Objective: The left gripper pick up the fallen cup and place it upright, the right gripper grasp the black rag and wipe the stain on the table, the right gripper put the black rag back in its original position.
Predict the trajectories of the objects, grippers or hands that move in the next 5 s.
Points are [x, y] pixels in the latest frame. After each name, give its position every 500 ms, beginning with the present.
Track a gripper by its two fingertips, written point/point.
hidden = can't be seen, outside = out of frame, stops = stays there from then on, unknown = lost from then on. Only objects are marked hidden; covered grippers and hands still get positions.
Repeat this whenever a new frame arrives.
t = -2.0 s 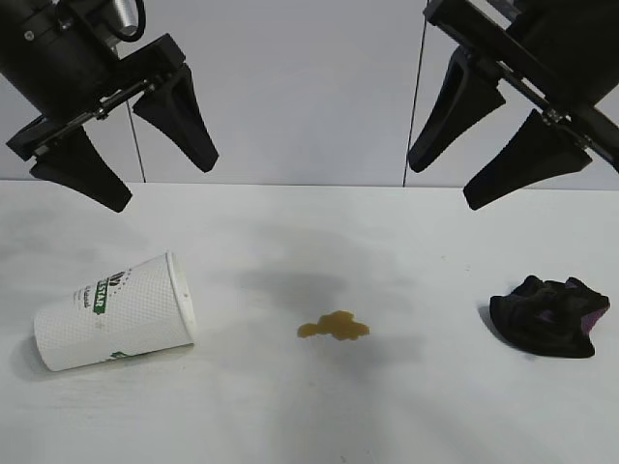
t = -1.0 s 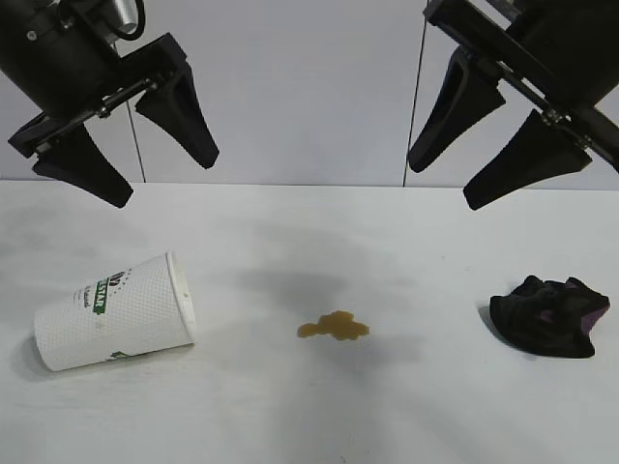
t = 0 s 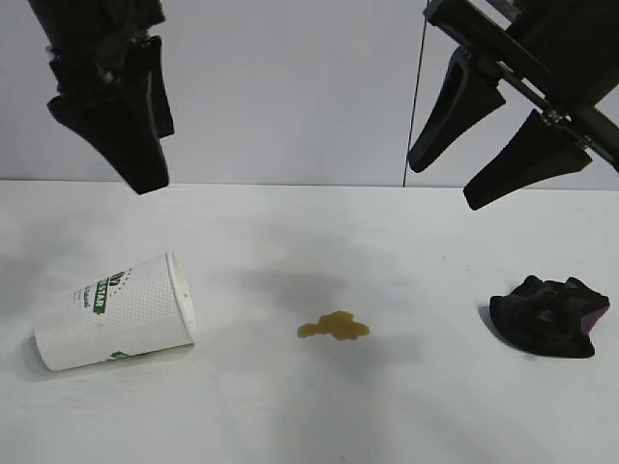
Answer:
white paper cup: [117, 312] [117, 312] [117, 312] [117, 312] [118, 310] [104, 324] [112, 318] [200, 233] [189, 174] [115, 165] [76, 172]
robot's left gripper: [160, 150]/[146, 186] [156, 136]/[150, 182] [164, 215]/[160, 259] [164, 272]/[162, 317] [172, 291]/[170, 336] [162, 307]/[159, 345] [154, 307]/[153, 344] [200, 183]/[211, 215] [167, 139]/[182, 166] [82, 129]/[105, 148] [49, 136]/[79, 158]

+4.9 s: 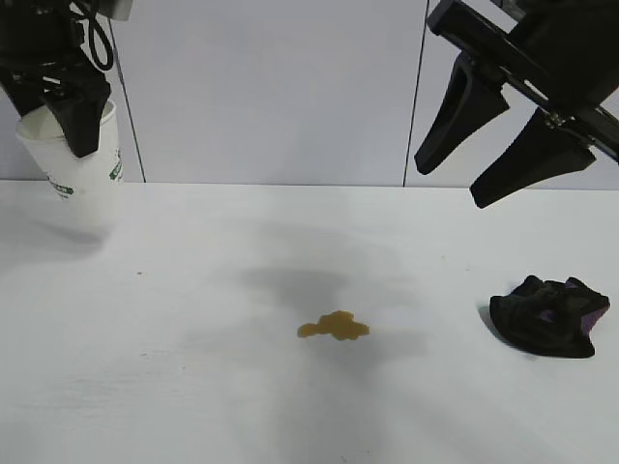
white paper cup: [77, 164] [68, 211] [76, 223] [81, 230] stops
robot's left gripper: [48, 128]/[77, 151] [36, 181]/[68, 202] [45, 192]/[80, 209] [46, 191]/[81, 210] [43, 189]/[84, 211] [32, 161]/[77, 182] outside outside stops

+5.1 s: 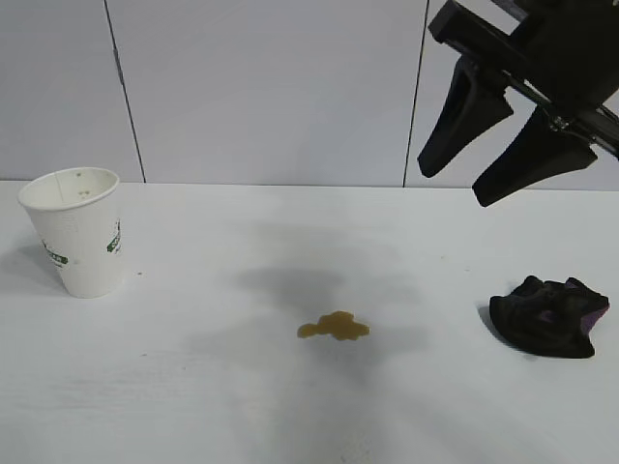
black rag: [547, 318] [547, 318] [547, 318] [547, 318] [547, 320] [547, 323] [490, 268] [355, 236] [302, 323] [347, 333] [403, 321]
robot's right gripper: [434, 181]/[471, 200] [476, 218]/[513, 226] [506, 334]/[543, 334] [546, 321]/[582, 315] [533, 318]/[585, 312] [531, 326]/[578, 323] [529, 282]/[543, 282] [334, 232]/[348, 233] [279, 320]/[293, 319] [330, 335]/[343, 334] [402, 327]/[415, 327]

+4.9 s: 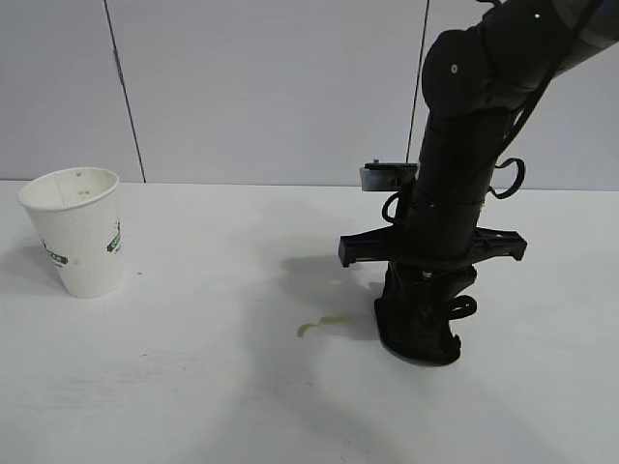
black rag: [420, 320] [360, 316] [341, 303] [407, 310] [358, 314] [347, 323] stops
robot's right gripper: [409, 326]/[422, 326] [261, 314]/[274, 315] [299, 303]/[312, 303] [397, 314]/[410, 313] [332, 315]/[345, 315] [322, 315]/[358, 314] [406, 209]/[452, 205] outside outside stops

